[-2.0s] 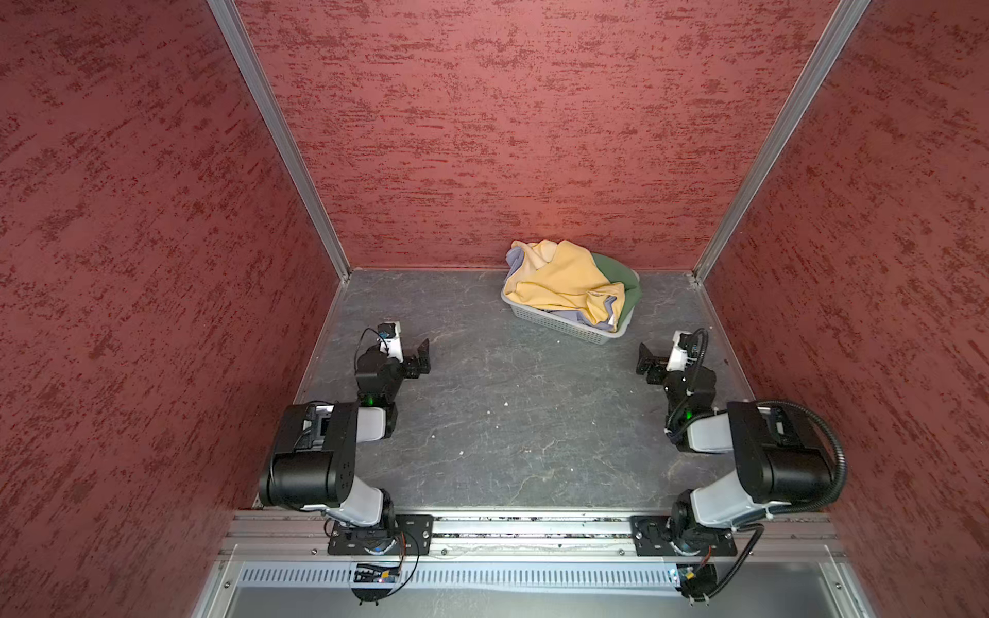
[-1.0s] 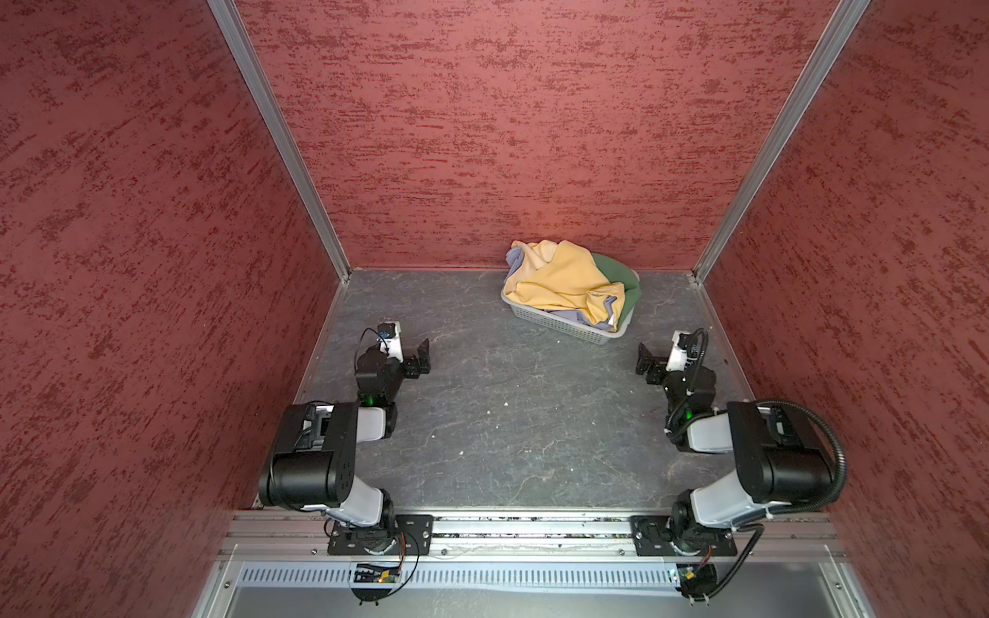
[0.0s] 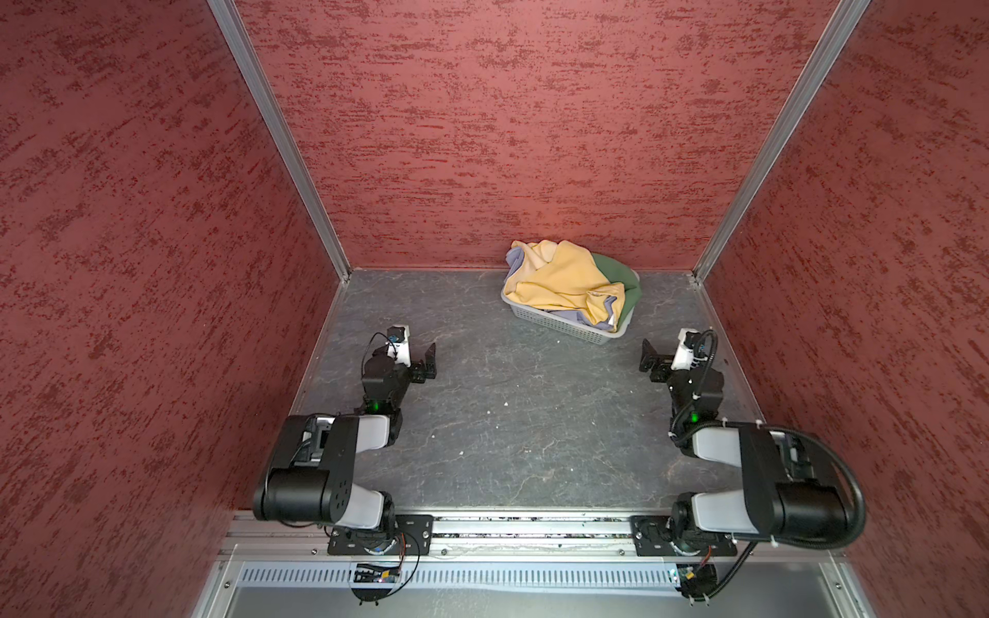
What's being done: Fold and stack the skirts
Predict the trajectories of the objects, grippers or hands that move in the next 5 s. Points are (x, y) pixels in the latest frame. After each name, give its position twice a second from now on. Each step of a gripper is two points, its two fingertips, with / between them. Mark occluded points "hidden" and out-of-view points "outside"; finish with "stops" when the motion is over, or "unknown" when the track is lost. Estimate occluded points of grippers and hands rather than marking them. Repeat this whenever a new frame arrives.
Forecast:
yellow skirt: (562, 280) (562, 280) (562, 280) (562, 280) (562, 280) (562, 280) (555, 269) (557, 273) (563, 279) (567, 272) (570, 258)
robot's left gripper: (398, 342)/(434, 345) (441, 328)/(479, 339) (478, 347)/(514, 351) (485, 336)/(519, 335) (472, 339)/(505, 336) (471, 342)/(504, 339) (489, 331)/(524, 341) (537, 288)/(570, 309) (579, 273)/(592, 285) (595, 247)/(596, 248) (582, 191)/(584, 192)
robot's right gripper: (647, 340)/(684, 343) (658, 317)/(695, 329) (623, 301)/(658, 306) (581, 285)/(601, 281) (582, 293)/(596, 290) (594, 284)/(594, 284) (601, 243)/(602, 243) (594, 259)/(595, 259) (589, 267)/(590, 267) (586, 283)/(603, 277) (585, 303)/(603, 297)

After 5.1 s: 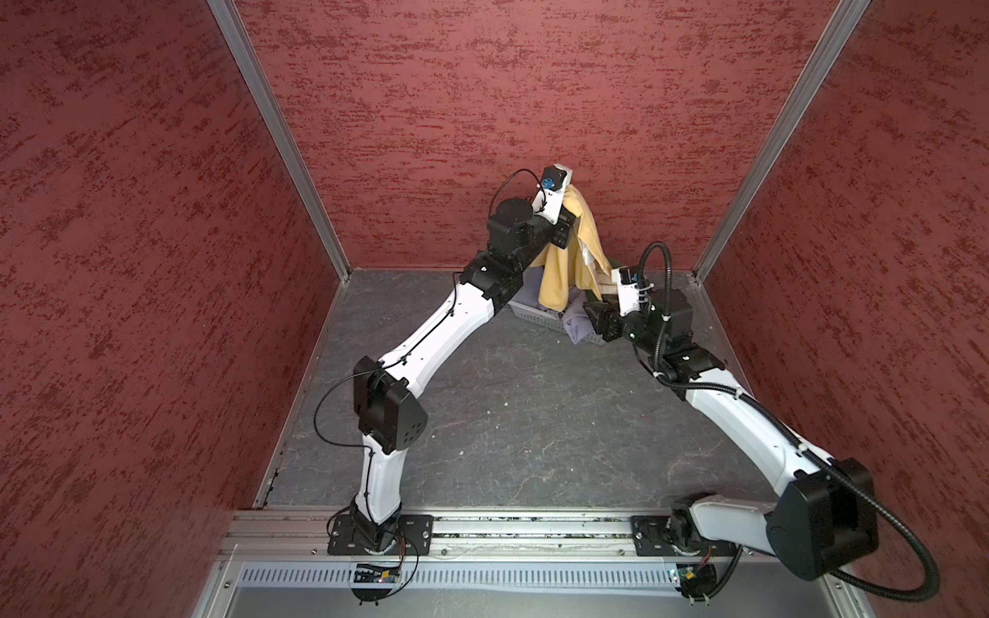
yellow skirt: (570, 255) (510, 290) (468, 349) (402, 365) (412, 378) (421, 378) (423, 377) (427, 377) (449, 375) (472, 374) (481, 372)
white plastic basket: (570, 301) (570, 301) (570, 301) (570, 301) (581, 306) (609, 314) (637, 318) (674, 321) (688, 323) stops
lavender skirt: (562, 304) (566, 298) (569, 297) (569, 297) (580, 304) (606, 315) (634, 323) (661, 324) stops
green skirt: hidden (593, 272) (593, 272) (595, 273) (608, 280) (636, 295) (666, 307) (703, 314) (717, 319) stops
robot's left gripper: (572, 193)/(574, 194) (484, 236)/(486, 236) (426, 308)/(428, 308) (384, 323)/(385, 323) (422, 322)/(424, 322) (430, 321)/(431, 321) (437, 322)/(438, 322) (446, 324)/(448, 324) (473, 323)/(475, 324) (497, 326)/(498, 326) (503, 316)/(509, 318)
robot's right gripper: (584, 304)/(601, 298) (569, 289)/(587, 281) (538, 310)/(554, 301) (540, 317)/(561, 306) (538, 316)/(553, 308) (561, 312)/(565, 311) (584, 311)/(588, 310) (618, 308)/(623, 308) (627, 311)/(641, 309) (584, 304)/(609, 295) (562, 344)/(582, 334)

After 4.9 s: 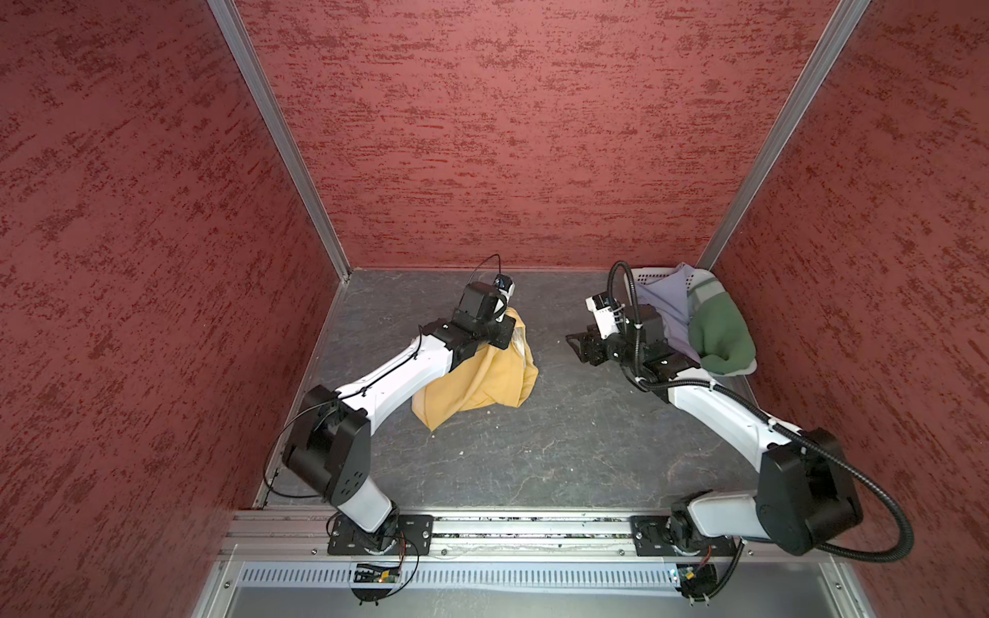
yellow skirt: (481, 372) (484, 368) (485, 368) (485, 368) (485, 368) (484, 362) (490, 351) (515, 343) stops
robot's left gripper: (505, 321)/(507, 321) (487, 312)/(520, 321) (455, 324)/(492, 328) (435, 338)/(472, 337) (433, 337)/(470, 336) (433, 340)/(471, 341) (439, 338)/(477, 344) (452, 336)/(490, 349) (493, 350)/(525, 374) (515, 346)/(547, 362) (523, 349)/(524, 349)
robot's right gripper: (565, 338)/(586, 329) (548, 364)/(565, 350) (537, 402)/(543, 376) (525, 403)/(526, 386) (521, 401)/(521, 391) (518, 383)/(518, 382) (513, 333)/(513, 332) (542, 304)/(542, 303) (539, 284)/(540, 283) stops

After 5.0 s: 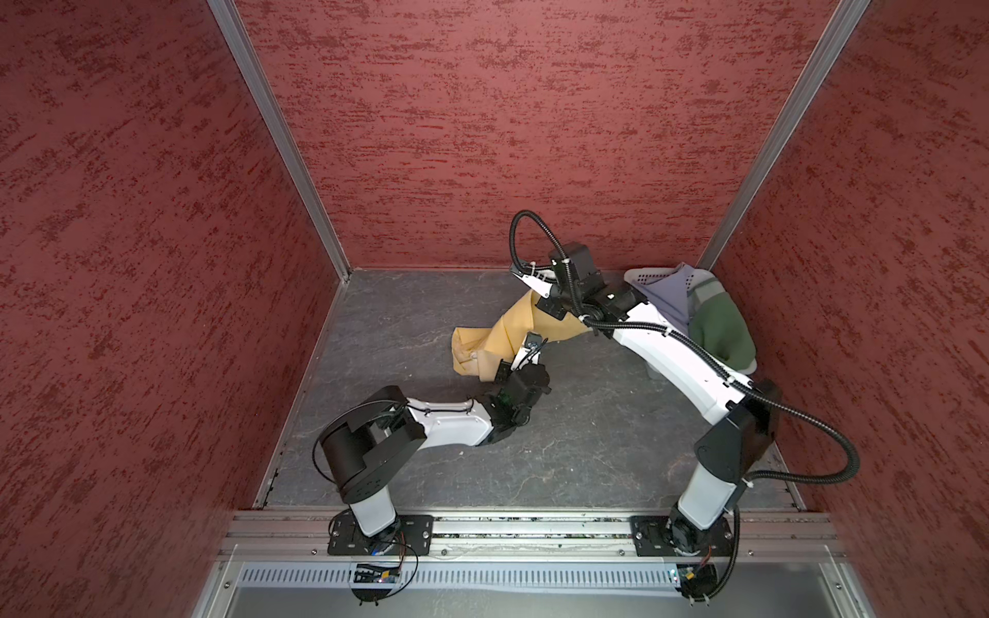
yellow skirt: (515, 337) (522, 334) (518, 363) (518, 364) (519, 364) (519, 365) (519, 365) (519, 365) (520, 362) (517, 344) (510, 327)
robot's left gripper: (523, 349)/(524, 349) (489, 321)/(490, 321) (494, 346)/(494, 347) (483, 347)/(508, 359) (495, 354)/(524, 374) (487, 402)/(512, 417) (479, 428)/(499, 439) (477, 431)/(490, 437) (480, 428)/(481, 429) (443, 355)/(444, 355) (416, 287)/(418, 287)
robot's right gripper: (546, 283)/(546, 282) (568, 286)/(569, 286) (573, 322)/(574, 321) (572, 330)/(572, 330) (573, 328)/(573, 328) (574, 325)/(574, 324) (575, 330)/(576, 329) (576, 331)/(576, 331) (578, 329)/(579, 329) (596, 311)/(596, 311) (597, 291)/(598, 291)

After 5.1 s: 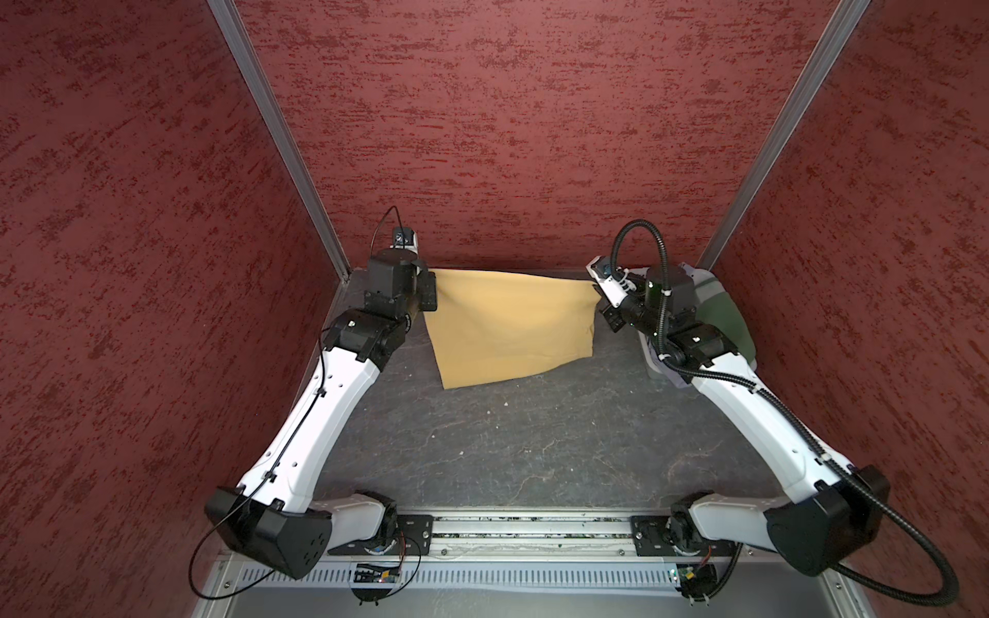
yellow skirt: (508, 324) (498, 293) (502, 249) (502, 321) (486, 370) (488, 372) (488, 364) (488, 357) stops
robot's left gripper: (416, 275)/(418, 275) (423, 218)/(424, 218) (422, 190)/(423, 190) (424, 296)/(425, 296) (411, 349)/(412, 349) (423, 334)/(424, 334) (425, 331)/(426, 331) (416, 336)/(417, 336) (415, 331)/(421, 330) (402, 334)/(433, 328) (474, 320)/(508, 338)
robot's right gripper: (597, 286)/(598, 285) (583, 259)/(584, 259) (592, 236)/(592, 235) (583, 331)/(584, 330) (564, 374)/(564, 373) (556, 345)/(556, 344) (553, 339)/(554, 339) (553, 326)/(553, 325) (549, 317)/(554, 316) (550, 314)/(563, 310) (561, 288)/(581, 286)

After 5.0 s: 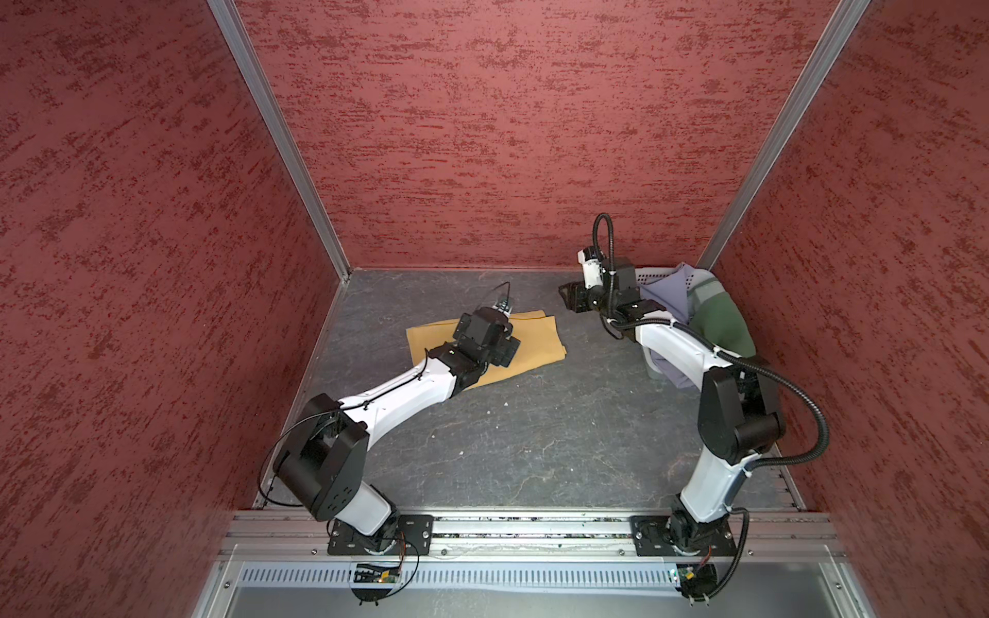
yellow skirt: (485, 352) (485, 352) (485, 352) (483, 350) (478, 348) (486, 350) (504, 355) (506, 356) stops
robot's left gripper: (474, 320)/(508, 338) (549, 350)/(564, 379) (550, 354)/(561, 374) (543, 356)/(547, 362) (535, 359)/(536, 360) (545, 354)/(545, 355) (562, 366)/(562, 367) (562, 366)/(563, 366) (566, 368)/(566, 369) (561, 367)/(570, 376) (535, 372)/(542, 375)
robot's right gripper: (561, 288)/(581, 286) (573, 311)/(602, 309) (587, 319)/(621, 321) (597, 316)/(630, 321) (591, 318)/(618, 323) (579, 322)/(603, 332) (565, 341)/(586, 354) (569, 353)/(593, 365) (567, 353)/(584, 363) (571, 360)/(573, 361) (577, 358)/(578, 359)

